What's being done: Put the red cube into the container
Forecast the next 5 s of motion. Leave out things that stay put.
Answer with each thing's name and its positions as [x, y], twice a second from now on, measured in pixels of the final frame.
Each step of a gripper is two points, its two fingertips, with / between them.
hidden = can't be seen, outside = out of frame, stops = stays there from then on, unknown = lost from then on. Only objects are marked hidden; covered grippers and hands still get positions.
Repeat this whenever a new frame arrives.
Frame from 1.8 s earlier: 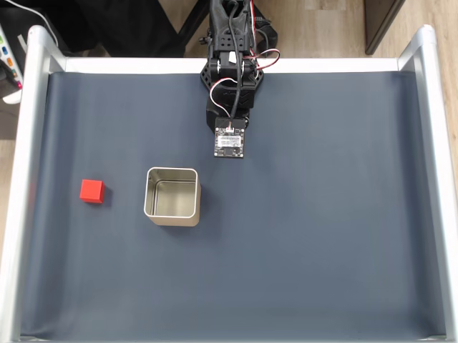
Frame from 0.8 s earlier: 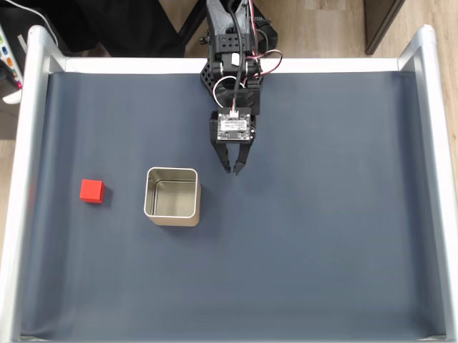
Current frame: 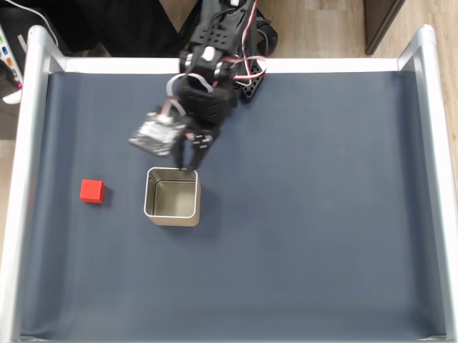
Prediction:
red cube: [92, 191] [92, 191] [92, 191] [92, 191] [92, 191] [92, 187] [93, 185] [99, 189] [112, 197] [145, 199] [171, 194]
gripper: [187, 173]/[187, 173] [116, 169]/[117, 171] [94, 162]/[98, 184] [91, 170]/[95, 198] [92, 178]/[94, 206] [91, 180]/[93, 203] [90, 181]/[92, 193] [93, 189]/[98, 200] [104, 197]/[112, 207] [137, 202]/[150, 210] [167, 198]/[181, 202]

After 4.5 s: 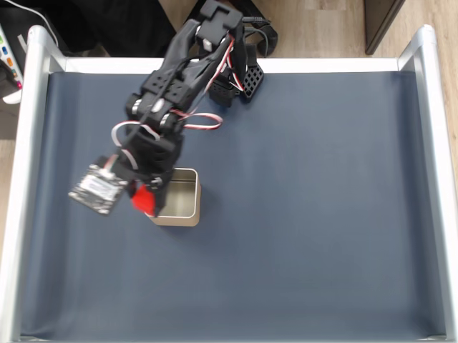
red cube: [145, 199] [171, 194] [172, 191] [169, 192] [177, 199] [183, 204] stops
gripper: [137, 202]/[150, 210] [167, 198]/[181, 202] [164, 198]/[177, 202] [159, 199]/[172, 204] [158, 199]/[175, 206] [159, 199]/[178, 207] [162, 199]/[162, 199] [211, 192]/[211, 192] [219, 182]/[219, 182] [224, 174]/[224, 174] [226, 156]/[226, 156]

